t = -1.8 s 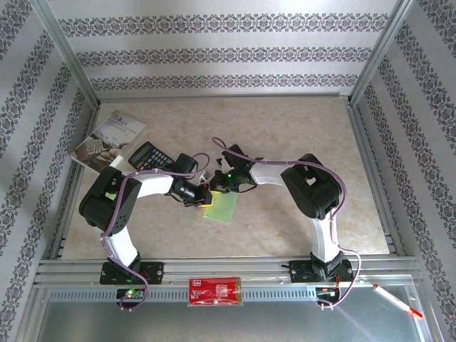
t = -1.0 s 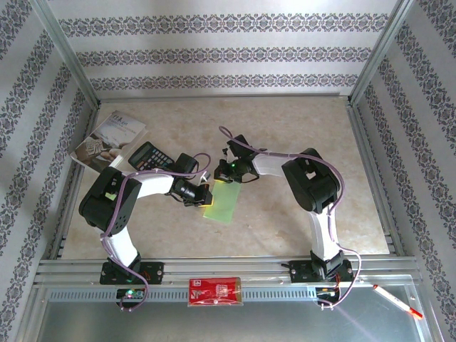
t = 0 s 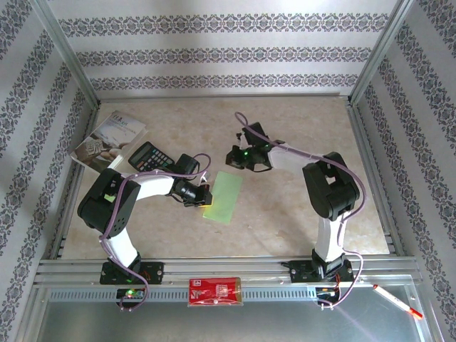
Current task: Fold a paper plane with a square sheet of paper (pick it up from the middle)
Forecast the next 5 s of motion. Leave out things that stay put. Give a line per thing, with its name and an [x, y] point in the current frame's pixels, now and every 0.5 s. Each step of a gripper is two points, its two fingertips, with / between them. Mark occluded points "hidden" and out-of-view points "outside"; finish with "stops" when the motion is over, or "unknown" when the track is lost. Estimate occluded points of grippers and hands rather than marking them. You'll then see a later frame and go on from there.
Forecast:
robot's left gripper: [211, 205]/[211, 205] [211, 205]/[211, 205] [215, 194]/[218, 193] [218, 192]/[218, 192] [214, 201]/[214, 201] [211, 213]/[211, 213] [206, 220]/[208, 219] [215, 196]/[220, 194] [222, 193]/[223, 193] [218, 195]/[222, 194] [217, 205]/[218, 205]
robot's right gripper: [227, 163]/[227, 163] [217, 182]/[217, 182] [217, 182]/[217, 182] [218, 182]/[218, 182] [218, 182]/[218, 182] [218, 183]/[218, 183] [218, 183]/[218, 183] [241, 185]/[245, 186] [246, 199]/[252, 200] [238, 209]/[245, 210] [237, 219]/[245, 221]

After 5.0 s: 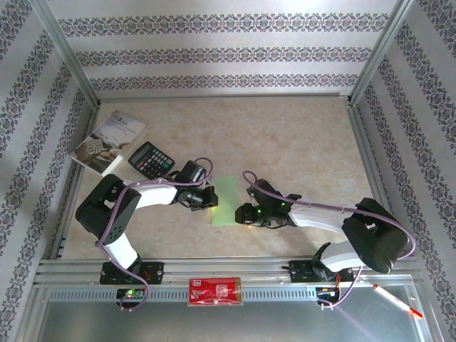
robot's right gripper: [237, 219]/[245, 221] [235, 220]/[243, 222] [236, 220]/[242, 222] [235, 221]/[241, 223] [235, 221]/[241, 223] [235, 221]/[241, 223] [236, 221]/[241, 223] [236, 221]/[240, 223] [235, 219]/[239, 221] [232, 216]/[235, 218] [230, 210]/[235, 213]

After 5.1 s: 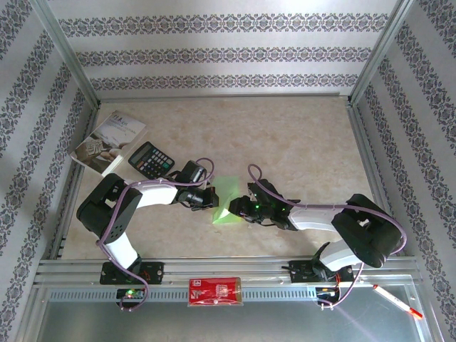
robot's left gripper: [218, 206]/[218, 206] [218, 206]/[218, 206] [218, 206]/[218, 206] [218, 206]/[218, 206] [218, 206]/[218, 206] [218, 206]/[218, 206] [218, 206]/[218, 206] [218, 203]/[226, 203] [227, 217]/[239, 233] [228, 217]/[236, 232] [232, 219]/[236, 226]
robot's right gripper: [229, 209]/[235, 212] [230, 208]/[237, 213] [230, 208]/[237, 212] [231, 210]/[238, 214] [230, 208]/[237, 212] [231, 209]/[236, 213] [233, 198]/[236, 200] [236, 199]/[236, 199] [237, 204]/[237, 204] stops

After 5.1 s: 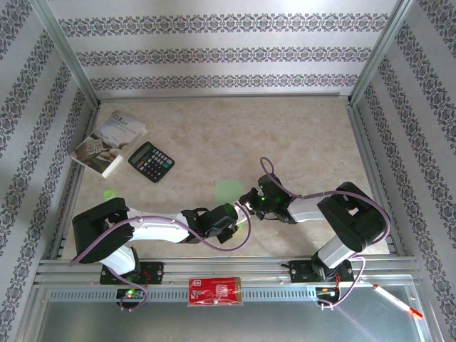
robot's left gripper: [233, 221]/[235, 224] [235, 221]/[235, 221] [232, 218]/[232, 218] [232, 219]/[232, 219] [226, 211]/[226, 211] [224, 211]/[224, 211] [223, 215]/[223, 215] stops
robot's right gripper: [238, 204]/[238, 204] [238, 201]/[241, 204] [246, 190]/[249, 194] [232, 192]/[233, 192] [233, 196]/[233, 196] [233, 196]/[233, 196] [233, 196]/[233, 196] [233, 196]/[233, 196] [233, 196]/[233, 197] [233, 196]/[233, 197] [230, 190]/[231, 191]

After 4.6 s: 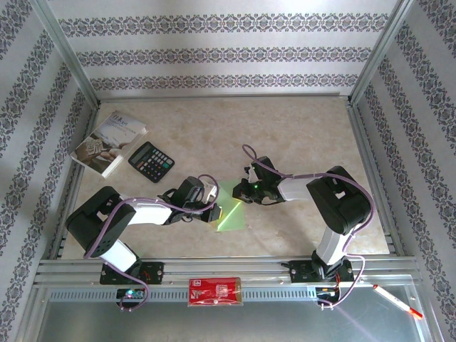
robot's right gripper: [232, 196]/[233, 197] [231, 190]/[231, 191] [233, 194]/[233, 194] [233, 194]/[233, 194] [233, 194]/[233, 194] [233, 194]/[233, 194] [234, 194]/[235, 194] [237, 202]/[238, 203] [228, 217]/[228, 217] [220, 221]/[220, 221] [220, 221]/[220, 221]

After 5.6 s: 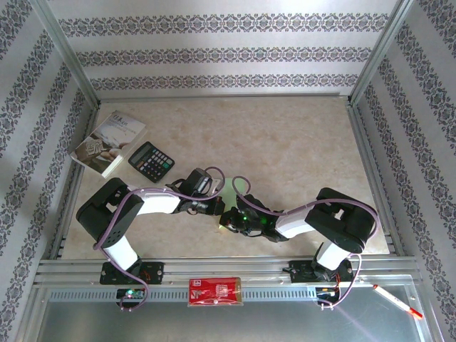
robot's right gripper: [220, 221]/[220, 221] [220, 222]/[220, 222] [220, 225]/[220, 225] [225, 217]/[225, 217] [232, 219]/[232, 219] [236, 220]/[236, 220] stops

